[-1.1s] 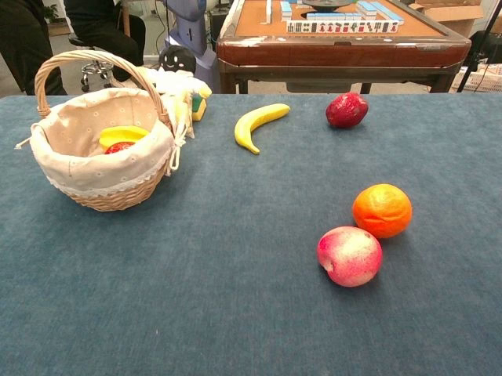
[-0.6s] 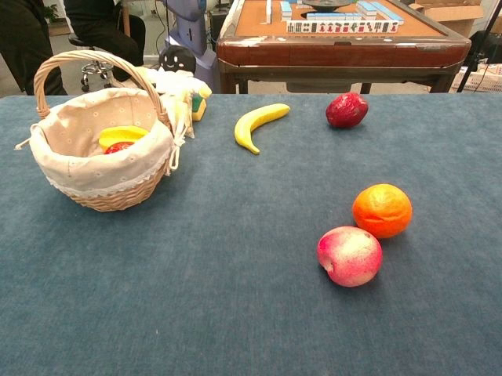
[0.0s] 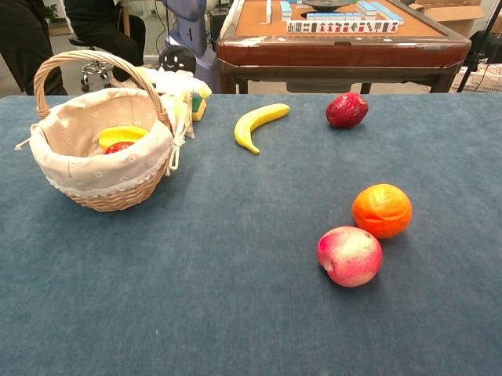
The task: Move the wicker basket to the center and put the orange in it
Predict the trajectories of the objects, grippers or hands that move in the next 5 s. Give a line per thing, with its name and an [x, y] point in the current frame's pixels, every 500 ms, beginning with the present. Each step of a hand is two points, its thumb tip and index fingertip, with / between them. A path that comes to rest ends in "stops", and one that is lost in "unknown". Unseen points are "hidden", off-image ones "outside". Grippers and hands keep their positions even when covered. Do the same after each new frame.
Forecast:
wicker basket with cloth lining: [104, 141] [104, 141] [104, 141] [104, 141] [111, 140] [130, 135] [171, 116] [242, 126] [267, 140] [270, 144] [267, 145]
left robot hand: outside [20, 84]/[49, 13] [87, 95]/[110, 45] [107, 108]/[116, 81] [110, 105]/[107, 80] [127, 88]/[115, 65] [173, 64]/[159, 38] [247, 72]/[236, 46] [274, 91]/[271, 61] [254, 98]/[271, 48] [192, 79]/[203, 33]

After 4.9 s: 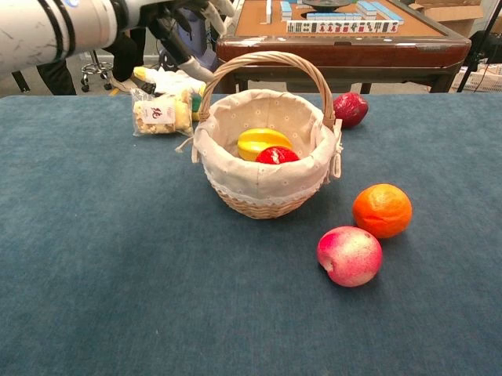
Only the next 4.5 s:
orange: [382, 211] [382, 211] [382, 211] [382, 211] [387, 217] [389, 175] [341, 131] [293, 138] [266, 162] [264, 162]
left robot hand: [213, 78]/[224, 32] [107, 83]/[121, 34] [38, 82]/[55, 27] [8, 77]/[26, 20] [0, 78]/[21, 23] [0, 77]/[18, 20] [0, 69]/[12, 9] [0, 67]/[4, 5] outside outside
right robot hand: outside outside [493, 217]/[424, 157] [448, 227]/[387, 173] [417, 229]/[372, 191] [420, 190]/[375, 146] [371, 150]/[331, 98] [336, 141]/[292, 86] [358, 137]/[309, 77] outside

